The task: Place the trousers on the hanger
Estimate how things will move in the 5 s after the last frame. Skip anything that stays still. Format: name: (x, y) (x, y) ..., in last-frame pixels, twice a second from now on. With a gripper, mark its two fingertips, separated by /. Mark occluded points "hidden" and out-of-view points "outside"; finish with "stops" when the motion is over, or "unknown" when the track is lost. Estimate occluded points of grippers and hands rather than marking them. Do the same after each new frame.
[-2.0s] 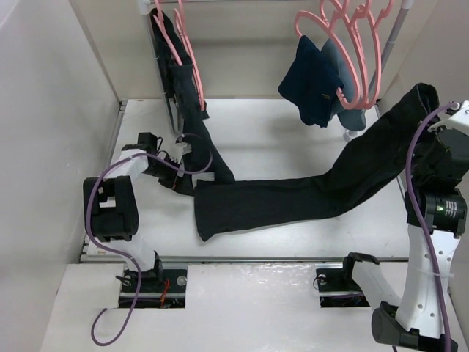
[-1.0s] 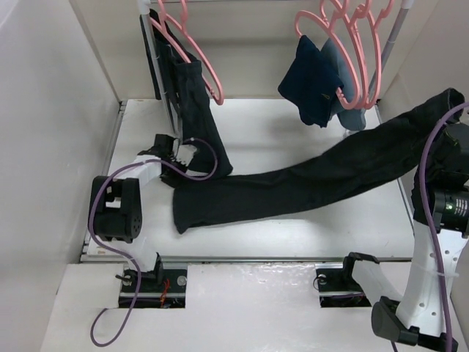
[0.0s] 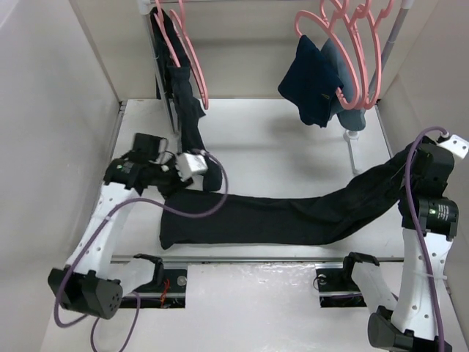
black trousers: (302, 210) (303, 209) (306, 206) (322, 198) (331, 192) (321, 189) (295, 193) (273, 199) (255, 204) (243, 208) (241, 214)
robot's left gripper: (181, 179)/(185, 190) (278, 200)/(278, 215) (304, 204)/(306, 216) (297, 184)/(304, 195) (280, 189)/(282, 204) (191, 193)/(199, 209) (173, 201)/(184, 214) (178, 205)/(189, 216) (181, 206)/(189, 213) (166, 195)/(178, 201) (145, 187)/(162, 191)
robot's right gripper: (407, 171)/(411, 174) (408, 165)/(412, 167) (406, 163)/(410, 166) (428, 161)/(432, 163) (428, 141)/(433, 142) (390, 128)/(394, 129) (344, 128)/(348, 128) (299, 139)/(303, 139) (243, 170)/(246, 170) (217, 184)/(221, 184) (183, 247)/(196, 228)

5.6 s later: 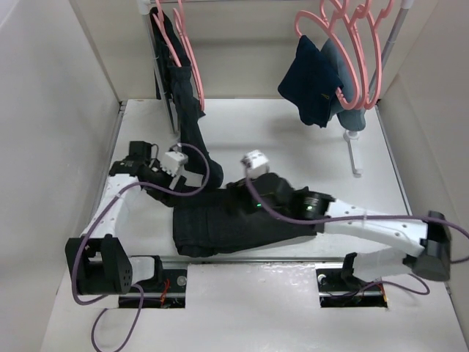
black trousers: (239, 221) (239, 217) (239, 213) (237, 207) stops
pink plastic hanger: (370, 55) (370, 55) (370, 55) (370, 55) (370, 55) (370, 55) (370, 55) (370, 55) (372, 54) (381, 53) (393, 63)
robot's left gripper: (164, 192)/(179, 203) (177, 213)/(186, 222) (182, 207)/(183, 209) (180, 186)/(181, 188) (161, 182)/(175, 192) (163, 198)/(174, 207) (160, 188)/(175, 201) stops
robot's right gripper: (221, 203)/(243, 191) (299, 196)/(320, 205) (300, 200)/(300, 200) (301, 196)/(302, 196) (301, 192)/(321, 201) (294, 208)/(313, 216) (295, 96)/(305, 96) (377, 42)/(397, 49) (376, 58)/(380, 60) (380, 62)/(381, 62) (394, 80)/(395, 80)

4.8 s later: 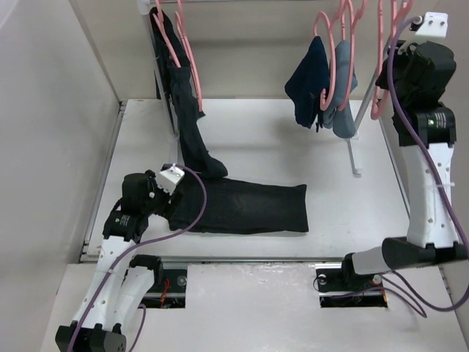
pink plastic hanger: (387, 53) (393, 82) (380, 81) (329, 86) (277, 160) (263, 200) (257, 203) (259, 207) (253, 207) (246, 205) (246, 205)
robot's left gripper: (156, 189)/(174, 202) (157, 189)/(175, 202) (161, 157)/(181, 173) (168, 147)/(187, 162) (189, 147)/(206, 161) (234, 153)/(249, 166) (242, 166)/(257, 175) (244, 185)/(245, 185) (230, 187)/(232, 187) (223, 183)/(225, 183) (223, 184)/(225, 184)
robot's right gripper: (388, 61)/(389, 61) (389, 105)/(390, 106) (398, 101)/(399, 101) (308, 106)/(309, 106) (294, 153)/(295, 153) (263, 216)/(264, 216) (254, 224)/(255, 224) (253, 227)/(255, 227) (264, 197)/(289, 199) (285, 211)/(307, 220) (300, 210)/(300, 210)

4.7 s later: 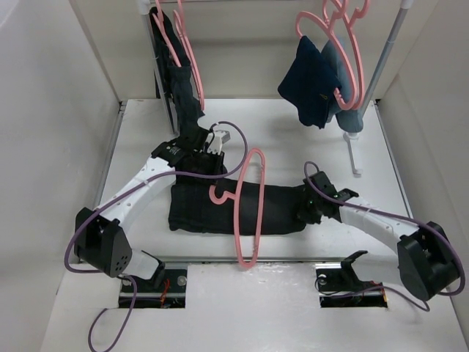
black trousers: (235, 206) (227, 205) (219, 205) (216, 204) (214, 204) (213, 203) (212, 203) (213, 203) (215, 202) (218, 201) (218, 197)
pink plastic hanger: (245, 205) (247, 205) (240, 206) (238, 204) (237, 203) (237, 200) (237, 198) (240, 195) (253, 189) (265, 187) (264, 187)
robot's left gripper: (223, 184)/(225, 184) (224, 184)/(226, 184) (223, 184)/(225, 184) (227, 178)/(229, 178) (228, 176)/(230, 177) (233, 173)/(235, 174) (237, 168)/(239, 169) (238, 168)/(240, 169) (236, 152)/(253, 167) (231, 194)/(241, 205) (240, 202)/(244, 205)
robot's right gripper: (296, 219)/(297, 220) (270, 198)/(270, 198) (236, 212)/(236, 212) (224, 214)/(234, 211) (247, 188)/(247, 188) (228, 194)/(228, 194) (232, 199)/(242, 198) (224, 207)/(235, 206) (252, 196)/(254, 197) (261, 198)/(262, 199) (265, 200)/(266, 201)

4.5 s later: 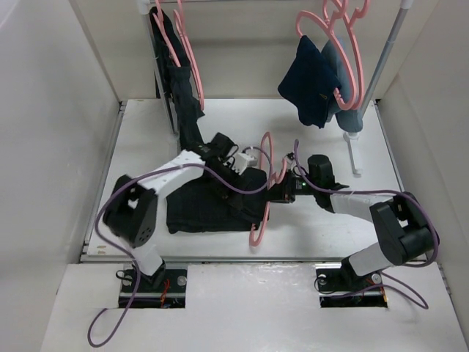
black trousers: (218, 201) (218, 197) (219, 193) (233, 186) (248, 181) (262, 177) (268, 167) (267, 162) (263, 160) (245, 169) (237, 160)
pink plastic hanger: (265, 187) (264, 187) (263, 186) (268, 178) (274, 169) (280, 161) (280, 142) (276, 128) (269, 118) (251, 128) (246, 119)
robot's left gripper: (230, 197)/(242, 208) (242, 203)/(244, 205) (252, 180)/(253, 181) (227, 181)/(228, 182) (195, 208)/(202, 226) (223, 187)/(226, 211) (269, 168)/(272, 193) (280, 163)/(291, 179) (276, 177)/(278, 178) (255, 173)/(256, 173) (258, 159)/(258, 159)
robot's right gripper: (261, 198)/(262, 199) (265, 200)/(266, 201) (267, 200)/(268, 200) (265, 199)/(265, 199) (284, 192)/(285, 192) (278, 172)/(279, 172) (280, 147)/(281, 147) (268, 136)/(270, 136) (261, 136)/(263, 136) (262, 149)/(283, 143) (245, 199)/(265, 182)

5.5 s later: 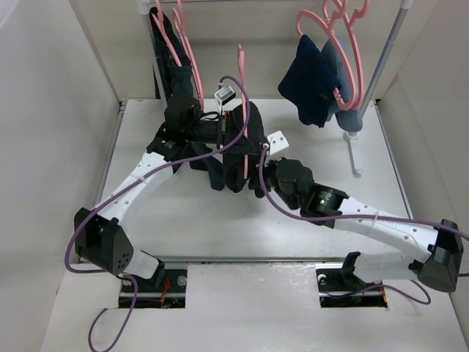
black trousers: (244, 147) (241, 133) (239, 119) (238, 130) (237, 137) (245, 129) (251, 116) (233, 76) (223, 72) (221, 84) (221, 91)
pink plastic hanger: (244, 109) (240, 100) (236, 92) (238, 94) (241, 95) (247, 92) (250, 87) (236, 55) (228, 47) (223, 51) (219, 52)
robot's left gripper: (259, 152)/(259, 152) (259, 145)/(259, 145) (257, 134)/(257, 133) (258, 143)/(258, 143) (257, 141)/(257, 141) (259, 143)/(259, 142) (263, 127)/(263, 126) (256, 86)/(255, 85) (246, 78)/(246, 77) (242, 95)/(240, 90) (235, 112)/(245, 115)
robot's right gripper: (255, 162)/(257, 161) (253, 142)/(255, 141) (253, 129)/(255, 128) (252, 140)/(253, 139) (248, 141)/(250, 140) (239, 126)/(254, 119) (259, 131)/(281, 122) (269, 141)/(291, 133) (267, 145)/(288, 137) (265, 148)/(287, 139) (267, 152)/(291, 141)

